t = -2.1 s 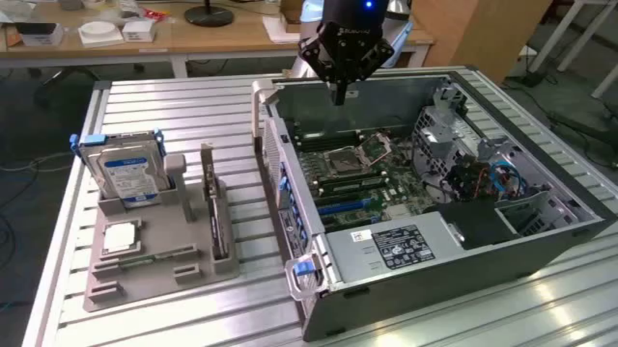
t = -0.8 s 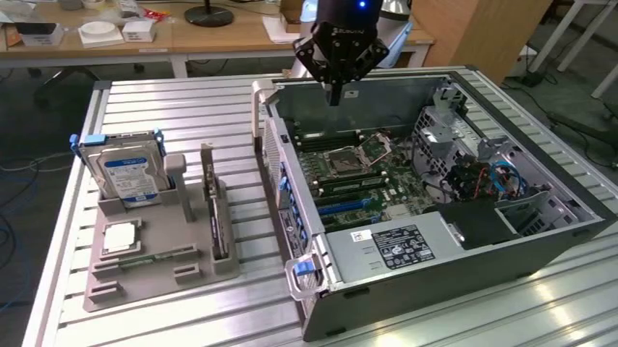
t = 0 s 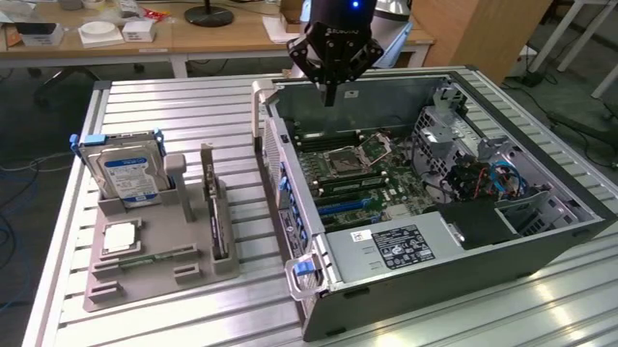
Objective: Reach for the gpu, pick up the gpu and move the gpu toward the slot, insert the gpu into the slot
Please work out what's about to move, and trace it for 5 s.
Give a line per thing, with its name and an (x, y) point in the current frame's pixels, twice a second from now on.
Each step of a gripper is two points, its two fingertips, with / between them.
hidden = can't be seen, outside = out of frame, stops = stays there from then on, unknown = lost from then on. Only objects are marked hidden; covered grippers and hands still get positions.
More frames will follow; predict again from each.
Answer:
gripper: (326, 104)/(326, 104) (322, 105)/(322, 105) (318, 105)/(318, 105) (315, 106)/(315, 106) (312, 106)/(311, 106) (308, 106)/(308, 106) (304, 107)/(304, 107) (301, 107)/(301, 107) (297, 108)/(297, 108) (293, 108)/(293, 108) (290, 109)/(289, 109)

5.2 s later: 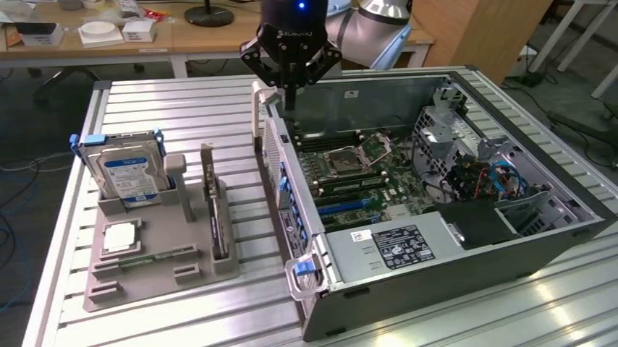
gripper: (288, 109)/(288, 109) (284, 109)/(284, 109) (281, 110)/(280, 110) (277, 110)/(277, 110) (273, 111)/(273, 111) (269, 111)/(269, 111) (265, 112)/(265, 112) (261, 112)/(261, 112) (257, 113)/(257, 113) (253, 113)/(253, 114) (249, 114)/(248, 114)

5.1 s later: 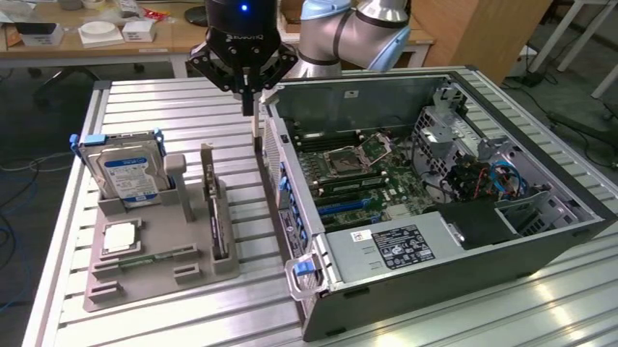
gripper: (248, 114)/(248, 114) (244, 115)/(244, 115) (240, 115)/(240, 115) (236, 116)/(236, 116) (232, 116)/(231, 116) (228, 117)/(228, 117) (224, 117)/(223, 117) (220, 118)/(219, 118) (216, 118)/(216, 118) (212, 119)/(212, 119) (209, 119)/(208, 119)

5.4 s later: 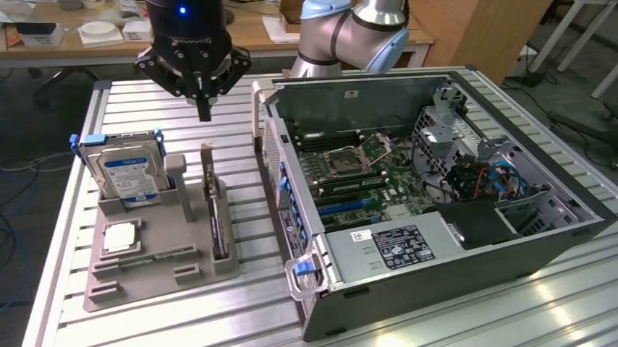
gripper: (206, 120)/(205, 120) (202, 120)/(202, 120) (199, 121)/(199, 121) (199, 120)/(199, 121) (199, 121)/(199, 121) (201, 121)/(197, 121) (211, 120)/(187, 121) (218, 118)/(180, 120) stops

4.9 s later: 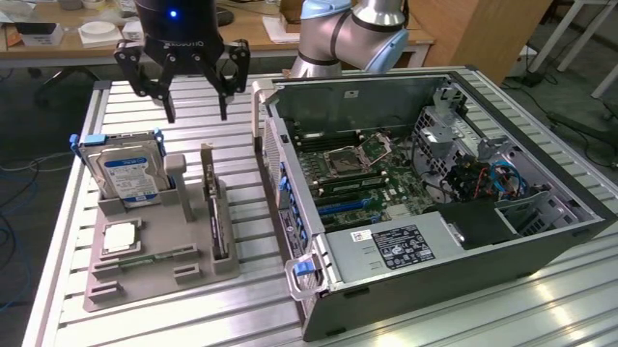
gripper: (222, 119)/(175, 121) (222, 122)/(176, 124) (223, 123)/(176, 126) (223, 125)/(176, 128) (223, 127)/(176, 130) (223, 128)/(176, 131) (223, 129)/(176, 133) (224, 130)/(176, 134) (224, 132)/(176, 136) (224, 134)/(176, 138) (224, 137)/(177, 141)

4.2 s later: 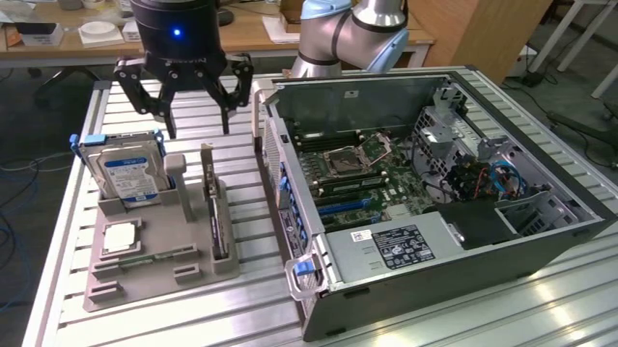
gripper: (224, 133)/(176, 137) (224, 135)/(177, 139) (225, 138)/(177, 142) (225, 140)/(177, 144) (225, 142)/(177, 146) (226, 144)/(178, 149) (226, 147)/(178, 152) (226, 151)/(179, 156) (227, 154)/(179, 159) (227, 157)/(180, 162) (228, 160)/(181, 165)

